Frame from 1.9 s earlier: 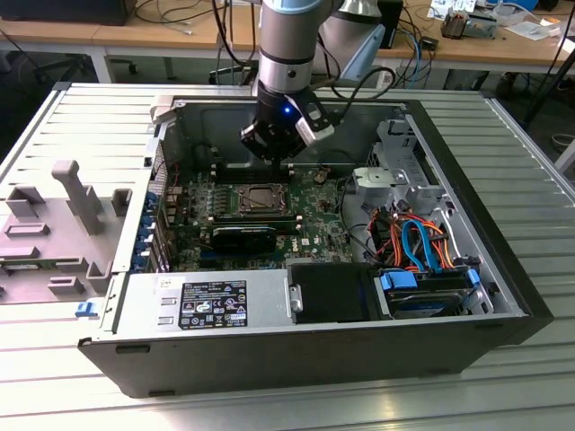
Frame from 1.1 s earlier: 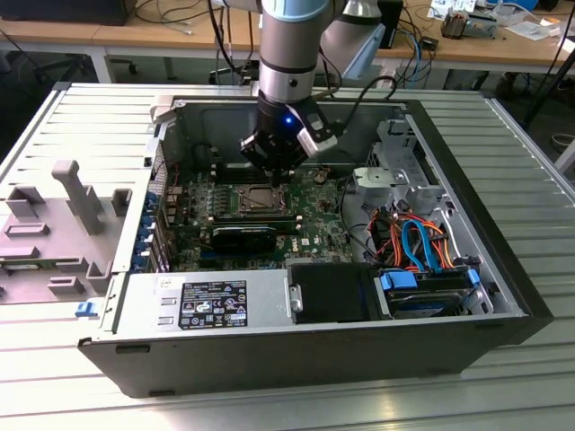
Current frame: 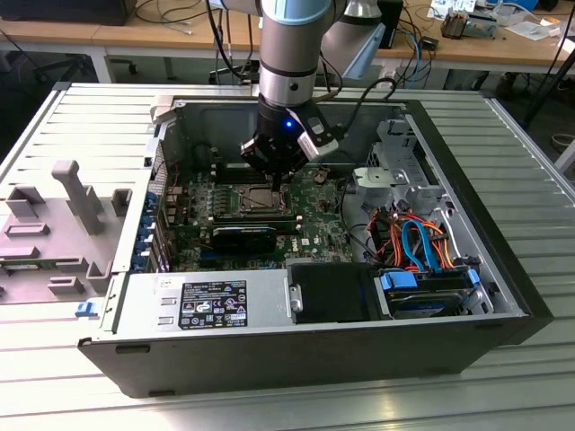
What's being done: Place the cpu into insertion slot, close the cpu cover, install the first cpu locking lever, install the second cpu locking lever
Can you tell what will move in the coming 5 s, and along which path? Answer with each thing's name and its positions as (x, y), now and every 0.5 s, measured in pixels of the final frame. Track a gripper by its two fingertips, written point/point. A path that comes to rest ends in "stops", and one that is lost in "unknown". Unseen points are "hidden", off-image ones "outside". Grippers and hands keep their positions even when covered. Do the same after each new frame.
gripper: (275, 188)/(275, 189) (275, 189)/(275, 189) (276, 192)/(276, 192) (278, 196)/(278, 196) (279, 200)/(279, 200) (282, 204)/(282, 204) (283, 209)/(282, 209) (280, 212)/(280, 212) (275, 212)/(274, 212) (270, 213)/(269, 213) (265, 214)/(264, 214)

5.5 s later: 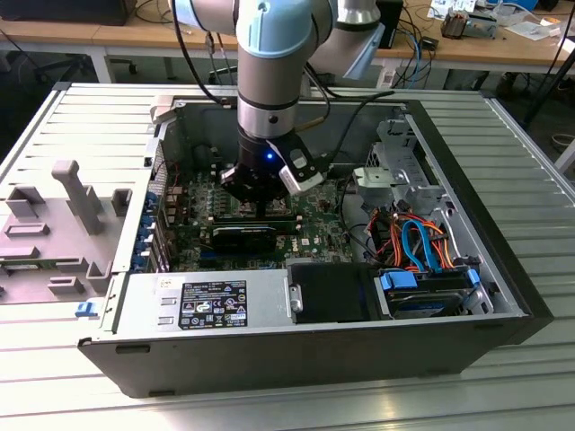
gripper: (261, 214)/(261, 215) (256, 215)/(256, 215) (252, 215)/(252, 215) (250, 216)/(250, 216) (247, 215)/(246, 215) (241, 214)/(240, 214) stops

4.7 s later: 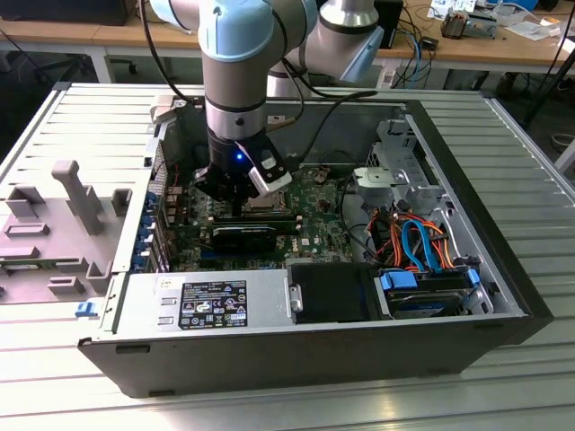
gripper: (237, 212)/(237, 212) (237, 212)/(237, 212) (237, 211)/(237, 211) (237, 211)/(237, 211) (237, 208)/(236, 208) (237, 202)/(237, 202) (237, 195)/(237, 195) (237, 188)/(237, 188) (238, 185)/(238, 185) (239, 186)/(239, 186) (243, 188)/(243, 188)

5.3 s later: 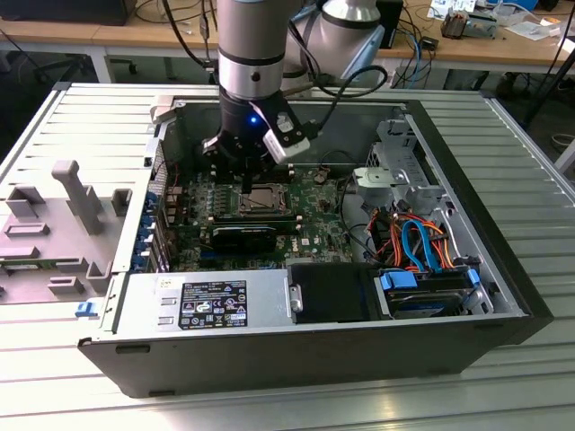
gripper: (248, 190)/(247, 190) (257, 194)/(257, 194) (266, 197)/(265, 197) (269, 200)/(269, 200) (270, 203)/(270, 203) (273, 207)/(273, 207) stops

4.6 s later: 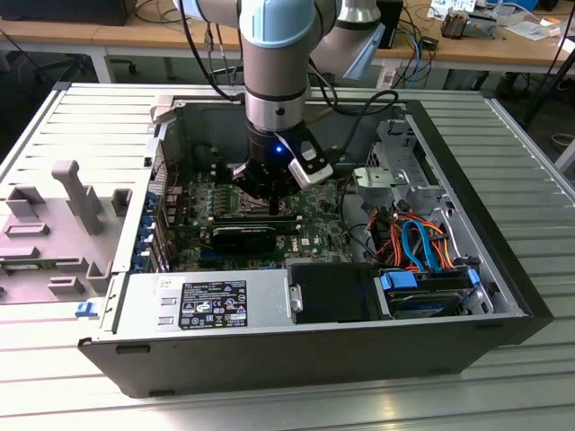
gripper: (274, 211)/(273, 211) (270, 211)/(269, 211) (264, 211)/(264, 211) (258, 211)/(258, 211) (254, 213)/(254, 213) (252, 216)/(252, 216) (253, 216)/(252, 216) (266, 216)/(266, 216) (277, 215)/(277, 215) stops

